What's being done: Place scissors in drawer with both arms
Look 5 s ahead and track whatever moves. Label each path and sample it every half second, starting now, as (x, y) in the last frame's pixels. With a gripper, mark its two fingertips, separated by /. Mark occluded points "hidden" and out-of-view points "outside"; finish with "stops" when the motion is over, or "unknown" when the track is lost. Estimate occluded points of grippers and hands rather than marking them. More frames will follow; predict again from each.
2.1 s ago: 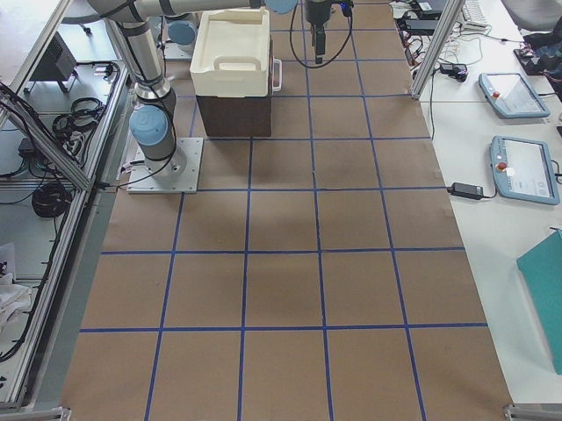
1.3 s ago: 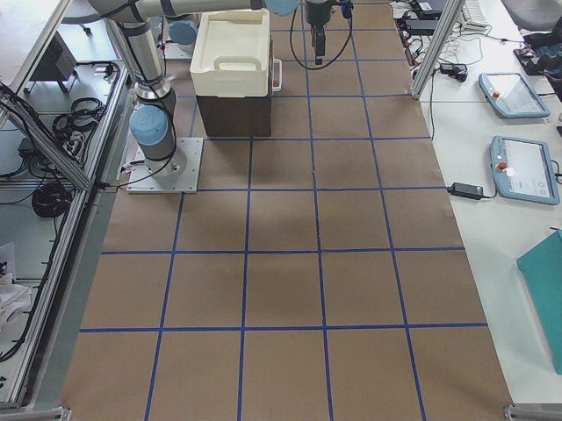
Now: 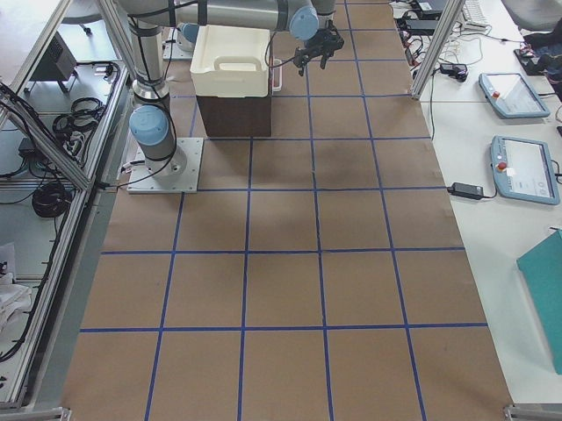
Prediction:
robot's left gripper: outside outside (332, 9)/(317, 7) (332, 14)/(317, 12) (332, 17)/(318, 16) (332, 19)/(318, 17) (330, 18)/(322, 18) (330, 17)/(324, 16) (331, 12)/(326, 12) stops
robot's right gripper: (321, 69)/(301, 75) (315, 75)/(294, 76) (308, 78)/(288, 75) (304, 79)/(283, 73) (301, 79)/(281, 72) (299, 82)/(279, 74) (296, 83)/(277, 75) stops

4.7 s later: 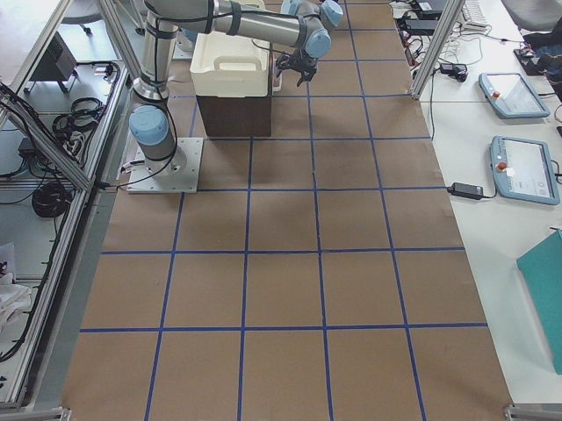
wooden drawer with white handle: (249, 79) (252, 79) (255, 79) (258, 79) (262, 79) (268, 79) (274, 80) (279, 80) (283, 80) (287, 81) (289, 81)
robot's right gripper: (296, 86)/(277, 77) (294, 85)/(275, 77) (299, 84)/(280, 78) (306, 83)/(286, 79) (311, 83)/(291, 80) (317, 82)/(297, 80) (321, 81)/(301, 79) (326, 81)/(307, 80) (332, 82)/(312, 81) (335, 83)/(316, 82) (337, 83)/(318, 83)

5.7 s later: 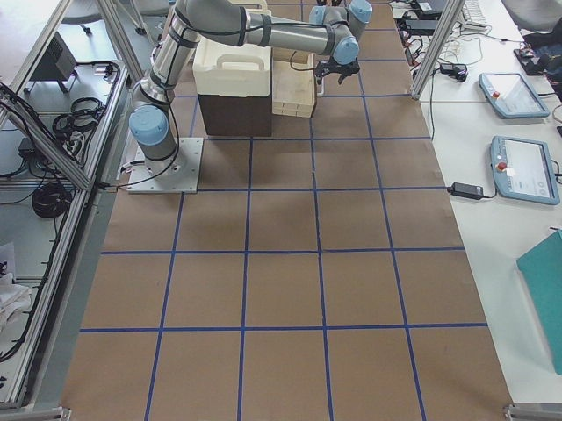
scissors with orange-grey handles: hidden hidden hidden hidden hidden hidden hidden hidden (298, 52) (295, 59) (293, 65)
robot's left gripper: (331, 16)/(325, 16) (331, 15)/(325, 15) (331, 14)/(325, 14) (333, 12)/(326, 12) (327, 11)/(321, 11) (324, 19)/(317, 19) (318, 33)/(311, 34) (309, 45)/(301, 46) (302, 54)/(294, 55) (298, 62)/(291, 62) (296, 68)/(289, 69)
robot's right gripper: (338, 84)/(319, 84) (339, 83)/(320, 84) (341, 81)/(321, 81) (340, 73)/(320, 74) (344, 62)/(325, 68) (342, 60)/(329, 73) (336, 55)/(330, 70) (324, 41)/(325, 59) (316, 39)/(318, 57) stops

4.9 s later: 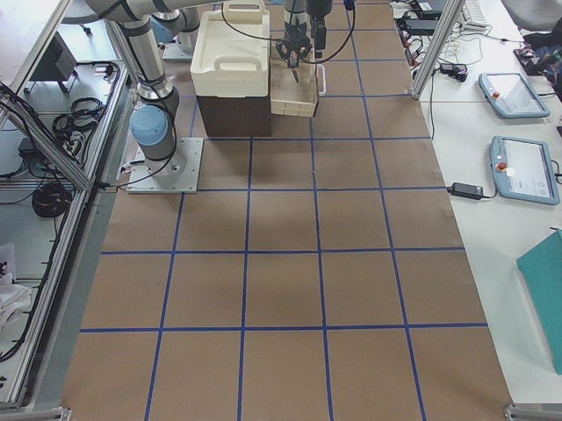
scissors with orange-grey handles: (293, 64) (292, 68) (291, 72) (290, 76) stops
robot's left gripper: (297, 67)/(290, 67) (295, 73)/(288, 73) (293, 76)/(286, 76) (293, 78)/(286, 78) (294, 82)/(287, 83) (294, 83)/(285, 83) (300, 78)/(281, 79) (310, 56)/(291, 60) (316, 25)/(298, 32) outside/(294, 1) outside

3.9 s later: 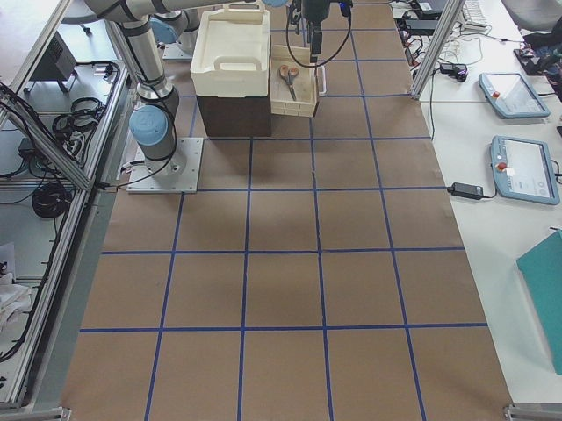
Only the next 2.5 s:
robot's left gripper: (317, 30)/(299, 36) outside/(294, 7) outside outside outside outside

